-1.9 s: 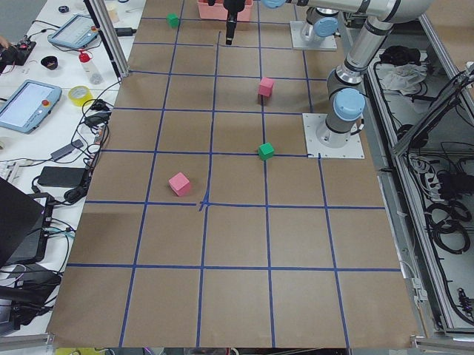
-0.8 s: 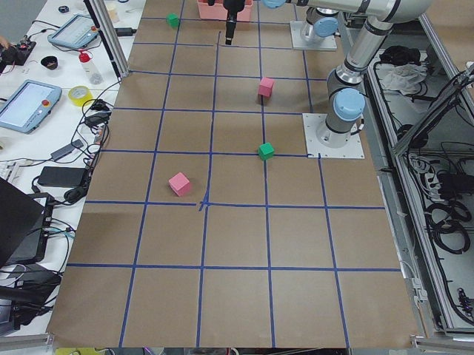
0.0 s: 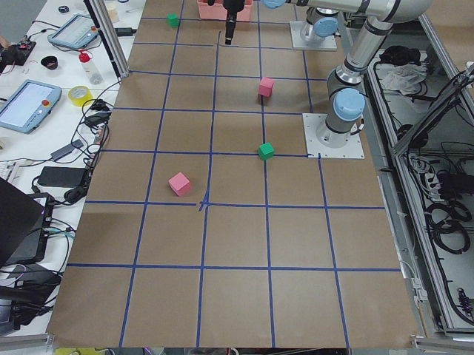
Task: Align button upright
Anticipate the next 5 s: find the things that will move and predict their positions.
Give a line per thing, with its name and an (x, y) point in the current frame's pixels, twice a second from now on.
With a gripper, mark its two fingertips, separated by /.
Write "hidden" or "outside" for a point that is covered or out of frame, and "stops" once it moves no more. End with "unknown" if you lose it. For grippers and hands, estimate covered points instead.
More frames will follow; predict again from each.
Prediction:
robot's right gripper: outside outside outside outside outside outside outside (224, 8)/outside (227, 12)/(229, 3) (228, 14)/(229, 5) (229, 12)/(229, 9)

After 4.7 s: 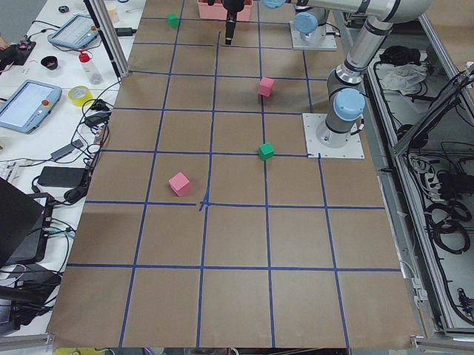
yellow-capped black push button: hidden hidden hidden hidden (200, 13) (196, 38) (194, 62) (195, 70) (196, 72) (197, 75) (198, 76)
robot's right gripper: (228, 14)/(229, 7) (229, 9)/(229, 6) outside outside (208, 13)/(209, 9) (199, 50)/(199, 47) (199, 70)/(200, 66) (201, 76)/(201, 72) (202, 78)/(202, 74) stops

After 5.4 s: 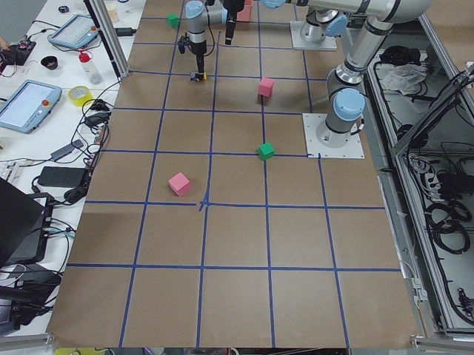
robot's left gripper: (228, 45)/(230, 31) (228, 45)/(230, 31) (228, 45)/(229, 31) (228, 45)/(229, 31) (228, 45)/(230, 31) (228, 45)/(230, 31) (223, 54)/(225, 40) (211, 74)/(213, 60) (208, 80)/(209, 66) (203, 74)/(203, 62) (208, 74)/(208, 62)
robot's right gripper: (203, 79)/(203, 71) (206, 58)/(204, 48) (215, 24)/(214, 15) (221, 3)/outside outside outside stops

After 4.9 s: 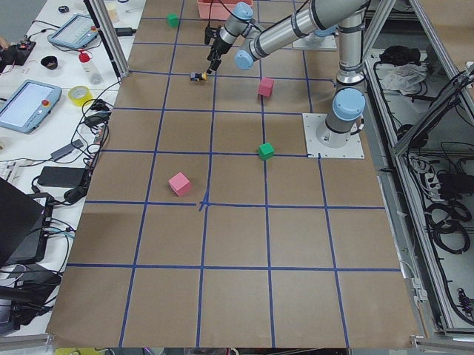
yellow-capped black push button: (198, 76) (198, 76) (198, 76) (198, 76) (198, 76) (198, 75) (199, 69) (201, 64) (212, 64) hidden hidden
robot's left gripper: (208, 74)/(208, 62) (208, 78)/(208, 66) (205, 80)/(207, 69) (203, 81)/(204, 71) (203, 81)/(204, 72) (202, 79)/(202, 74) (198, 72)/(198, 67) (204, 65)/(203, 60) (218, 61)/(214, 56) (221, 64)/(215, 60) (219, 66)/(213, 63)

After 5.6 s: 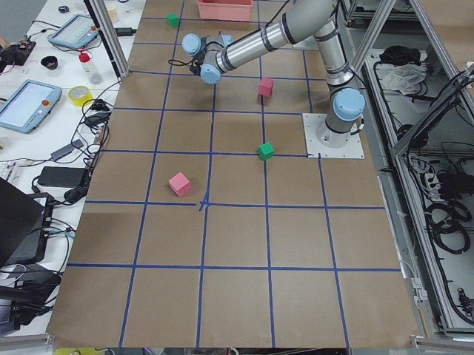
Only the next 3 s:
robot's left gripper: (221, 69)/(210, 63) (218, 65)/(204, 55) (216, 66)/(207, 52) (219, 67)/(218, 53) (222, 50)/(225, 37) (218, 43)/(223, 31) (214, 50)/(220, 38)

